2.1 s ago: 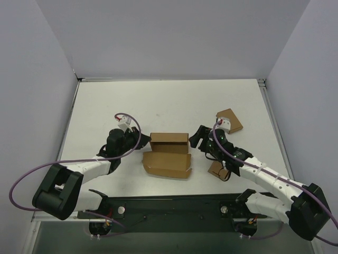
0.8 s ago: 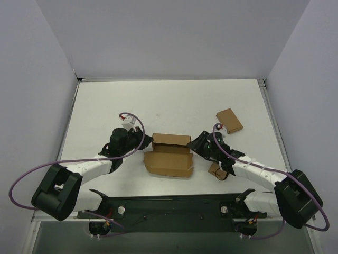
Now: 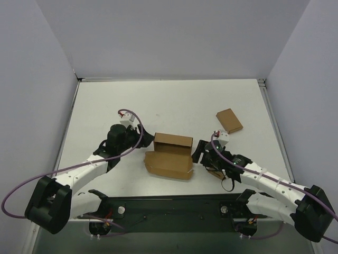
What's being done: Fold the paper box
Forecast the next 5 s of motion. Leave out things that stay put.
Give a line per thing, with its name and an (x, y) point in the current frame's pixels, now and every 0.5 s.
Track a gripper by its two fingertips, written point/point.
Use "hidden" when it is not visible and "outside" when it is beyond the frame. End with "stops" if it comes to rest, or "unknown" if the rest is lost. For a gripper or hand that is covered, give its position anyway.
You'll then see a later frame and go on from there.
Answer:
brown cardboard box with hinged lid: (171, 156) (171, 156) (170, 155) (169, 153) (169, 160) (169, 162) (170, 163) (170, 160) (167, 155) (164, 153) (164, 153)
robot's left gripper: (145, 137)/(154, 137) (146, 133)/(156, 135) (147, 124)/(158, 131) (158, 139)/(166, 151) (156, 136)/(164, 147) (159, 142)/(166, 153) (159, 145)/(162, 149) (161, 149)/(161, 149) (154, 146)/(154, 146) (152, 147)/(156, 149) (142, 135)/(152, 138)
robot's right gripper: (193, 156)/(206, 159) (191, 165)/(201, 167) (191, 164)/(193, 164) (190, 152)/(192, 152) (192, 161)/(194, 161) (192, 161)/(194, 161) (192, 161)/(194, 162) (186, 151)/(201, 153) (199, 137)/(215, 141) (190, 158)/(206, 161) (186, 157)/(201, 161)

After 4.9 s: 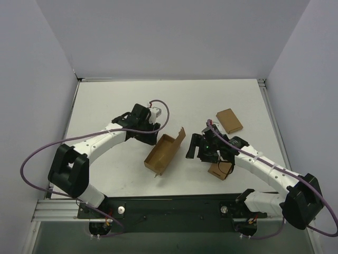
brown cardboard box with hinged lid: (164, 153) (165, 153) (166, 153) (167, 152) (166, 151) (166, 151) (166, 151) (166, 151) (169, 147) (167, 146) (162, 152)
robot's left gripper: (147, 139)/(156, 143) (133, 151)/(143, 151) (141, 161)/(151, 162) (153, 170)/(162, 172) (149, 159)/(161, 162) (130, 124)/(143, 125) (127, 125)/(140, 127) (128, 125)/(141, 128) (134, 126)/(145, 132) (136, 131)/(147, 137) (138, 131)/(147, 135)
robot's right gripper: (187, 157)/(202, 160) (181, 157)/(196, 160) (179, 153)/(193, 156) (170, 139)/(182, 142) (178, 129)/(190, 133) (191, 142)/(205, 141) (188, 165)/(201, 161) (189, 159)/(196, 156) (192, 152)/(194, 151) (188, 155)/(190, 154) (186, 157)/(188, 156)

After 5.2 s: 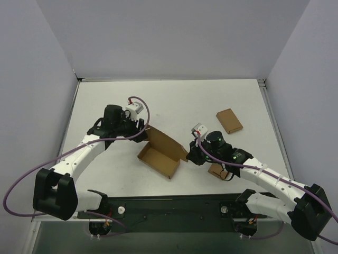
brown cardboard box with hinged lid: (162, 152) (163, 152) (165, 151) (171, 148) (174, 147) (175, 149) (174, 152) (173, 155) (174, 156) stops
robot's left gripper: (139, 132)/(147, 136) (145, 134)/(150, 137) (147, 137)/(148, 137) (152, 138)/(152, 138) (157, 140)/(157, 140) (158, 142)/(158, 142) (159, 147)/(159, 147) (156, 150)/(156, 150) (155, 150)/(155, 150) (155, 151)/(155, 151) (153, 156)/(156, 156)
robot's right gripper: (186, 157)/(188, 156) (187, 157)/(188, 155) (188, 153)/(189, 152) (192, 145)/(194, 144) (195, 144)/(197, 144) (194, 146)/(197, 146) (194, 151)/(197, 151) (190, 159)/(199, 160) (188, 169)/(202, 167) (190, 154)/(202, 153) (180, 156)/(191, 156)

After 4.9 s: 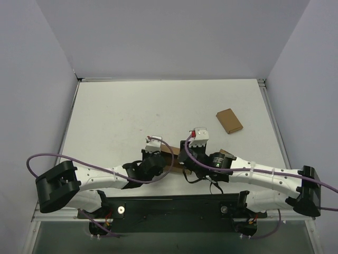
brown cardboard box with hinged lid: (173, 159) (172, 154) (171, 153) (171, 152) (171, 151) (171, 152) (169, 155) (169, 155) (170, 155) (171, 153) (172, 153)
robot's left gripper: (155, 153)/(156, 154) (145, 156)/(156, 160) (145, 160)/(157, 167) (140, 138)/(153, 139) (143, 138)/(156, 140) (144, 145)/(156, 146) (144, 150)/(155, 151) (139, 137)/(153, 139) (129, 121)/(143, 122) (125, 125)/(139, 127) (124, 126)/(138, 128)
robot's right gripper: (181, 154)/(192, 153) (178, 158)/(188, 158) (178, 158)/(188, 158) (178, 160)/(188, 160) (177, 153)/(191, 152) (185, 147)/(199, 148) (187, 157)/(199, 157) (174, 164)/(189, 154) (165, 175)/(172, 160) (169, 165)/(172, 157) (173, 158)/(174, 156)

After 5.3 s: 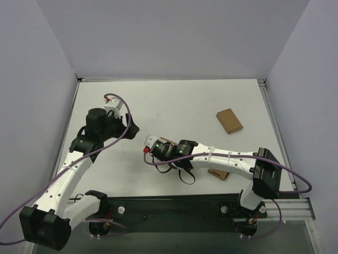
brown cardboard box with hinged lid: (173, 153) (176, 163) (177, 161) (175, 161) (173, 161) (174, 164) (176, 170) (176, 175) (174, 175) (172, 166) (170, 159)
robot's left gripper: (124, 126)/(138, 128) (127, 128)/(141, 131) (135, 144)/(145, 149) (143, 149)/(149, 159) (144, 152)/(152, 165) (150, 153)/(156, 166) (155, 156)/(158, 170) (159, 162)/(159, 171) (162, 163)/(160, 174) (161, 160)/(161, 169) (158, 153)/(160, 162)
robot's right gripper: (176, 154)/(178, 152) (178, 159)/(179, 156) (179, 158)/(180, 156) (178, 157)/(179, 156) (178, 156)/(179, 155) (176, 160)/(177, 159) (177, 167)/(178, 165) (180, 170)/(180, 169) (176, 170)/(177, 168) (176, 157)/(183, 149) (190, 151)/(204, 145)

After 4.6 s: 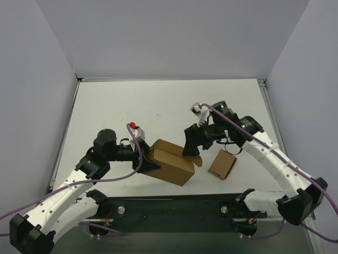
brown cardboard box with hinged lid: (171, 162) (170, 158) (172, 159) (173, 158) (173, 152) (173, 152) (173, 153) (173, 154) (174, 154) (177, 156) (179, 154)
robot's left gripper: (159, 156)/(161, 166) (158, 152)/(160, 162) (157, 151)/(160, 161) (150, 148)/(159, 160) (145, 141)/(156, 152) (147, 134)/(159, 144) (151, 137)/(158, 143) (154, 141)/(155, 141) (155, 142)/(155, 142) (158, 145)/(158, 145) (158, 146)/(158, 146)
robot's right gripper: (182, 154)/(193, 145) (191, 151)/(203, 146) (194, 150)/(195, 150) (196, 153)/(198, 153) (194, 153)/(196, 152) (194, 151)/(196, 149) (194, 151)/(196, 150) (194, 151)/(196, 149) (195, 150)/(197, 149) (194, 150)/(204, 144) (189, 154)/(198, 146)

